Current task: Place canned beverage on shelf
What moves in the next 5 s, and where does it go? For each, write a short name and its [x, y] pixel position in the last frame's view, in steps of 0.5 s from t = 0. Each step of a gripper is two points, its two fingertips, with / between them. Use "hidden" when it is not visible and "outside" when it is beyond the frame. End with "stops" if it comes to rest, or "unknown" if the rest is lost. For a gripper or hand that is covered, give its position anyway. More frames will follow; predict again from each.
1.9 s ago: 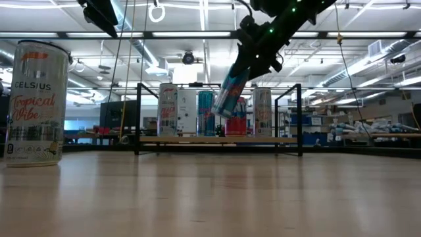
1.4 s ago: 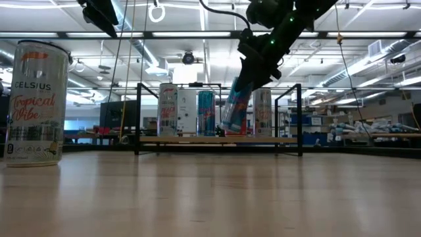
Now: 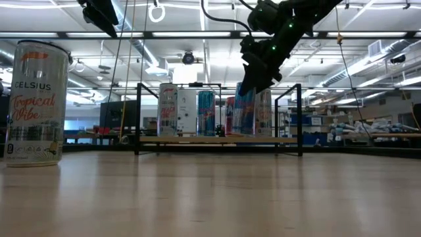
blue Red Bull can: [244, 109] [245, 110] [245, 110] [245, 110] [245, 110] [245, 110] [243, 110] [238, 110] [227, 110] [220, 110] [215, 109]
robot's right gripper: [240, 95]/[248, 97] [240, 95]/[249, 98] [239, 94]/[249, 98] [239, 77]/[249, 82] [255, 81]/[265, 85] [255, 107]/[262, 107] [254, 105]/[259, 104] [247, 100]/[253, 101] [236, 107]/[242, 108] [229, 106]/[235, 108] [223, 101]/[229, 104]

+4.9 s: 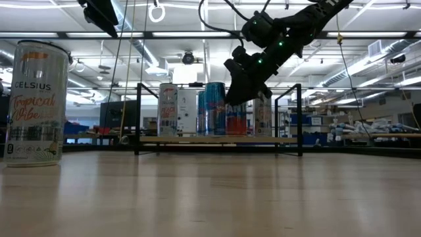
blue Red Bull can: [215, 109] [215, 109] [215, 109] [212, 109] [211, 109] [207, 110] stops
robot's right gripper: [225, 103]/[230, 106] [232, 104]/[238, 106] [228, 100]/[234, 103] [224, 95]/[230, 99] [220, 91]/[226, 96] [216, 98]/[222, 102] [218, 80]/[222, 86] [222, 50]/[225, 58] [220, 44]/[223, 54] [218, 30]/[219, 48] [200, 7]/[201, 35]

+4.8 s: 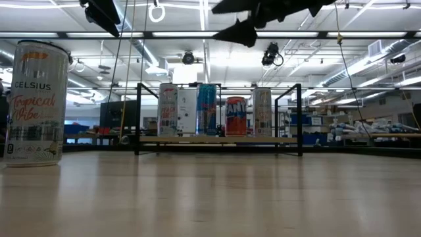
robot's left gripper: [119, 36]/[121, 24] [119, 36]/[121, 24] [109, 37]/[111, 21] [99, 27]/[98, 6] [81, 27]/[76, 3] [69, 31]/[59, 6] [64, 36]/[57, 17] [61, 34]/[51, 12] [61, 58]/[47, 47] [61, 54]/[46, 36] [64, 60]/[44, 41]
robot's right gripper: [213, 13]/[214, 39] [180, 10]/[182, 38] [169, 4]/[171, 35] [169, 1]/[171, 32] [169, 2]/[171, 34] [169, 2]/[171, 34] outside/[170, 29] outside/[170, 27] outside/[169, 23] stops

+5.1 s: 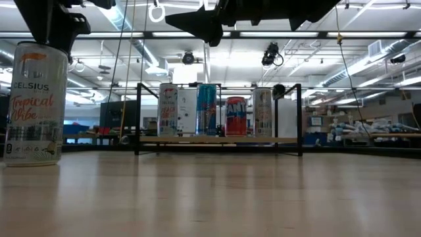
white Celsius Tropical Vibe can: [36, 104] [32, 105] [40, 102] [47, 99] [73, 86] [127, 58] [182, 30] [194, 34] stops
robot's left gripper: [64, 61]/[43, 41] [39, 90]/[16, 78] [44, 101]/[18, 88] [55, 100]/[30, 88] [93, 77]/[74, 60] [146, 47]/[139, 30] [178, 32]/[173, 15] [191, 34]/[187, 18] [194, 31]/[190, 15] stops
robot's right gripper: outside/[169, 22] outside/[169, 22] outside/[169, 22] outside/[170, 27] [175, 2]/[177, 34] [196, 7]/[197, 33] outside/[193, 25] [190, 5]/[193, 29] [192, 11]/[194, 31] [192, 14]/[195, 34] [194, 14]/[195, 37]

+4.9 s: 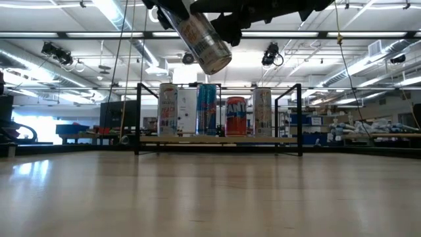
white Celsius Tropical Vibe can: [196, 34] [198, 32] [198, 32] [198, 32] [210, 34] [224, 56] [236, 74] [237, 95] [243, 103] [241, 99] [245, 89]
robot's left gripper: [193, 32]/[188, 17] [195, 30]/[190, 15] [195, 31]/[189, 14] [188, 27]/[182, 8] [158, 13]/outside [149, 9]/outside stops
robot's right gripper: [192, 10]/[194, 32] [195, 16]/[196, 40] [196, 21]/[197, 40] [195, 24]/[198, 40] [205, 31]/[214, 41] [215, 54]/[227, 62] [227, 73]/[240, 81] [227, 96]/[241, 101] [235, 103]/[251, 105] [234, 102]/[250, 105] [235, 90]/[252, 92]

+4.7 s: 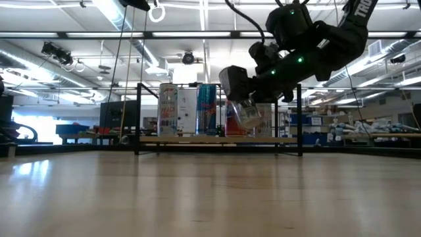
white Celsius Tropical Vibe can: [241, 97] [248, 84] [229, 81] [206, 93] [199, 104] [199, 120] [196, 144] stops
robot's left gripper: [149, 9]/outside [149, 9]/outside [149, 9]/outside [150, 9]/outside [150, 9]/outside [151, 8]/outside [151, 8]/outside [150, 8]/outside [146, 24]/[144, 8] [143, 33]/[144, 20] [141, 34]/[142, 22]
robot's right gripper: [231, 98]/[246, 101] [238, 85]/[255, 87] [220, 80]/[235, 86] [201, 91]/[208, 100] [195, 101]/[198, 109] [197, 117]/[201, 124] [199, 122]/[202, 130] [196, 75]/[198, 90] [186, 70]/[191, 82] [181, 91]/[186, 99] [175, 114]/[180, 116]

